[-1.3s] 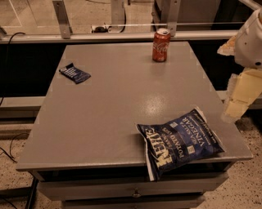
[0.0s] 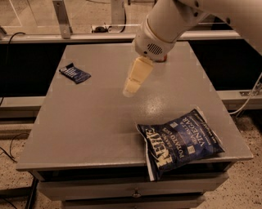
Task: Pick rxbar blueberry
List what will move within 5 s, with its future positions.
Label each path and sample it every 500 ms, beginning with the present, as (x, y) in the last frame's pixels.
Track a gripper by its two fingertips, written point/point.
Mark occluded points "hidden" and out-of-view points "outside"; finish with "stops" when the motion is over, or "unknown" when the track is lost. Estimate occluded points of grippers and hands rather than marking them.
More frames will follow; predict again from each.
small dark blue RXBAR blueberry bar: (75, 73) (75, 73) (75, 73) (75, 73) (75, 73) (75, 73) (75, 73) (75, 71) (75, 70) (73, 65) (79, 51)
robot gripper: (128, 95)/(133, 43) (120, 95)/(127, 45) (97, 96)/(109, 49) (79, 95)/(93, 53) (69, 92)/(84, 55) (65, 88)/(80, 57) (64, 85)/(80, 60) (69, 78)/(76, 64) (70, 76)/(74, 66) (69, 71)/(73, 60) (77, 57)/(80, 46)

